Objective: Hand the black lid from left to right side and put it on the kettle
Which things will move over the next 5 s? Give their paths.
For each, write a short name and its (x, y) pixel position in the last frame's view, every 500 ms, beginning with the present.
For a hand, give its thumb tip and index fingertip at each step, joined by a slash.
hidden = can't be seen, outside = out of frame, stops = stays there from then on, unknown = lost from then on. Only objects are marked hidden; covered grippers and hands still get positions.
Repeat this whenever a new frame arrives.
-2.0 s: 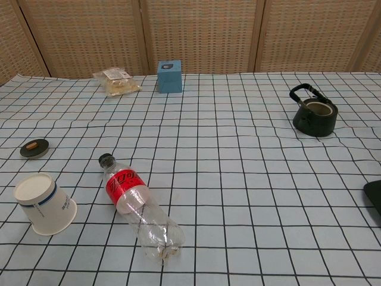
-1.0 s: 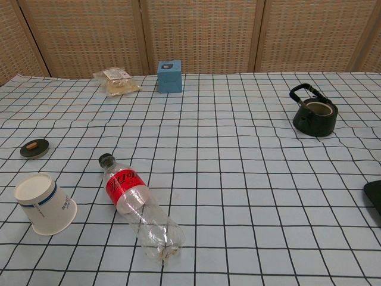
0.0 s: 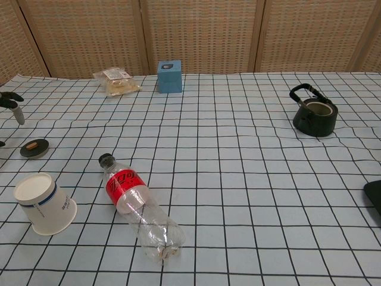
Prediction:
black round lid with wooden knob: (35, 149) (35, 149) (35, 149) (38, 144) (72, 115) (146, 110) (194, 121) (200, 134) stops
left robot hand: (4, 144)/(22, 123) (17, 153)/(33, 131) (23, 158)/(40, 137) (29, 154)/(45, 133) (62, 125)/(78, 104) (136, 118)/(152, 100) (185, 129)/(197, 111) (184, 131)/(204, 93) (91, 94)/(111, 38) outside outside

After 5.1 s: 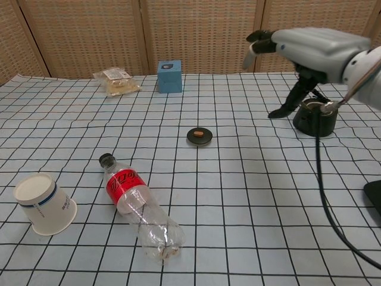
black round lid with wooden knob: (199, 136) (199, 136) (199, 136) (199, 136) (199, 136) (200, 137) (200, 136) (213, 120) (248, 89) (307, 88) (316, 97)
right robot hand: (270, 116)/(245, 67) (226, 135)/(209, 104) (221, 143)/(205, 113) (208, 147)/(194, 115) (204, 149)/(193, 120) (202, 150)/(194, 126) (201, 148)/(194, 127) (215, 133)/(207, 110) (249, 102)/(240, 78) (305, 100)/(300, 77) (314, 108)/(310, 87)

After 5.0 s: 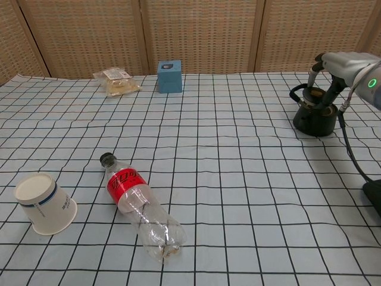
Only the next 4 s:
black round lid with wooden knob: (316, 97) (320, 98) (319, 105) stops
right robot hand: (314, 108)/(310, 87) (319, 109)/(314, 88) (325, 110)/(316, 85) (326, 106)/(314, 83) (338, 115)/(321, 98) (336, 121)/(320, 104) (337, 119)/(319, 93) (362, 128)/(350, 60) outside

